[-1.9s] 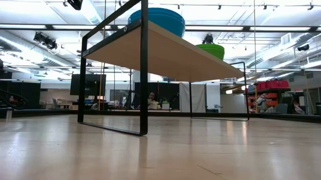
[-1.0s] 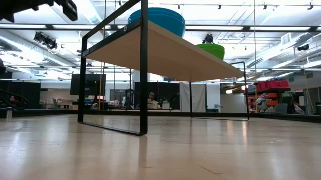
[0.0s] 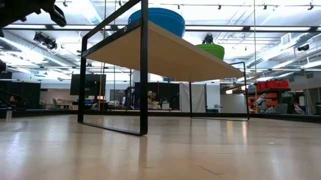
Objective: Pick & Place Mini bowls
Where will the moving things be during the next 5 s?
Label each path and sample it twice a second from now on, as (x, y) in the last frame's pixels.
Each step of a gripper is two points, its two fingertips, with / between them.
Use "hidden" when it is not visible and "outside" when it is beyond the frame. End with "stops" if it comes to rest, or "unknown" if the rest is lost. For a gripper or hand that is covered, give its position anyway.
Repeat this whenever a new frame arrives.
robot's left gripper: outside outside outside outside outside outside outside (70, 5)/(70, 5) (72, 22)/(72, 22) (73, 36)/(73, 36) (76, 40)/(75, 40)

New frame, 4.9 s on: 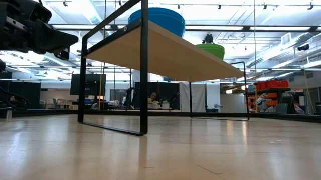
robot's right gripper: outside outside outside outside outside outside outside outside outside outside (260, 25)/(259, 26)

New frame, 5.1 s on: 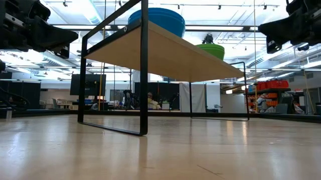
robot's right gripper: (260, 27)/(259, 28) (257, 43)/(256, 44) (255, 41)/(254, 42) stops

